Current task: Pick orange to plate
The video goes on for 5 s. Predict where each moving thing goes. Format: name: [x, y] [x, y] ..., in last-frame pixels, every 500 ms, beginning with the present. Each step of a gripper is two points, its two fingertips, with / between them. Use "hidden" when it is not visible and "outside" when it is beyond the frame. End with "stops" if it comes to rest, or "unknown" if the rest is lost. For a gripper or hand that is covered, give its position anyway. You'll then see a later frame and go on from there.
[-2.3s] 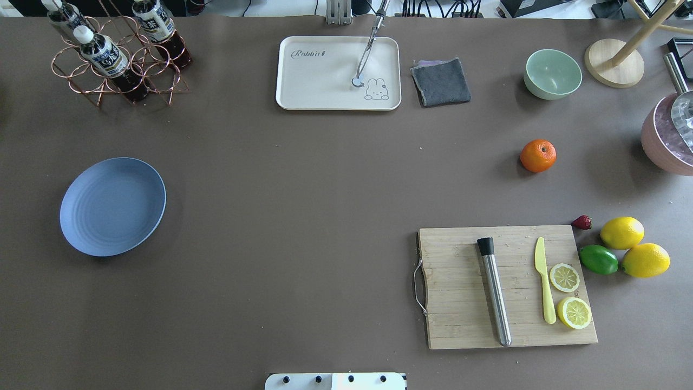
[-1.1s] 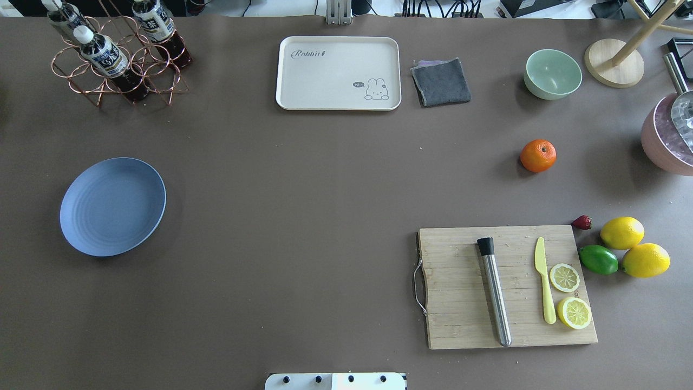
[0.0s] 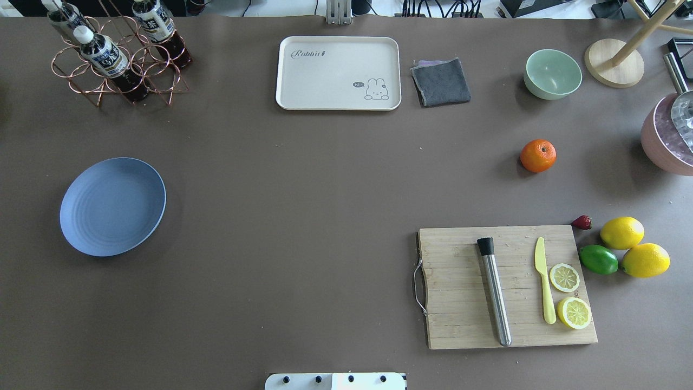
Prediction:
blue plate: [113, 207] [113, 207] [113, 207] [115, 207] [128, 200] [168, 172] [261, 153] [327, 169] [339, 184] [339, 190] [340, 193]
robot's left gripper: outside outside [2, 186]/[32, 188] [64, 202]/[90, 202] [86, 205]/[93, 205] [124, 172]/[125, 172] [219, 156]/[220, 156] [285, 178]/[287, 177] [290, 188]/[292, 188] [284, 189]/[294, 187] [196, 150]/[229, 144]
robot's right gripper: outside outside [653, 154]/outside [643, 155]/[683, 155] [642, 152]/[682, 153] [641, 152]/[681, 153] [642, 153]/[682, 154] [641, 154]/[682, 155] [641, 155]/[681, 156] [638, 155]/[678, 156] [604, 135]/[645, 136]

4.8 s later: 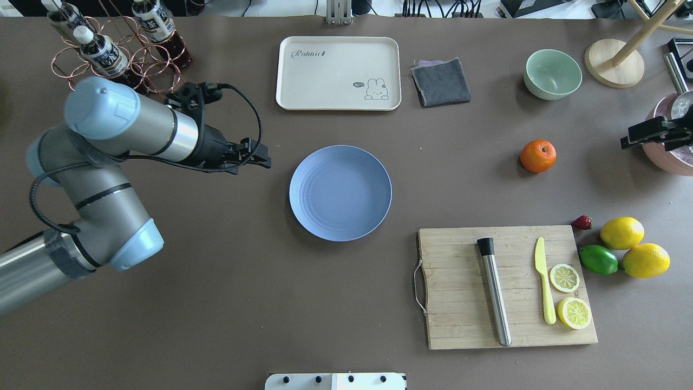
orange: [538, 156] [538, 156] [538, 156] [538, 156] [537, 156] [534, 156] [477, 154] [392, 167] [349, 190] [344, 197] [343, 197]
robot's left gripper: [242, 172]/[269, 167] [95, 111]/[129, 105] outside outside outside outside outside outside outside outside outside
robot's right gripper: [622, 144]/[662, 145] [561, 124]/[602, 126] [514, 130]/[553, 133] [514, 139]/[551, 140] [517, 150]/[554, 150] [514, 155]/[547, 156] [461, 151]/[490, 156] [370, 162]/[401, 170] [334, 186]/[364, 194] [322, 190]/[356, 199] [326, 166]/[365, 175]

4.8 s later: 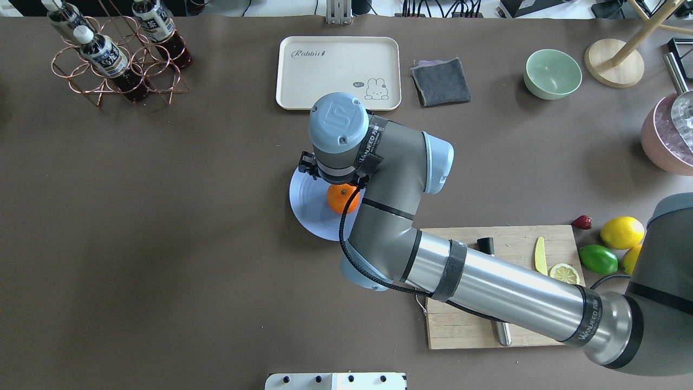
robot's right gripper: [317, 177]/[356, 187] [361, 146]/[401, 154] [470, 124]/[511, 123] [643, 124]/[686, 114] outside outside outside outside outside outside outside

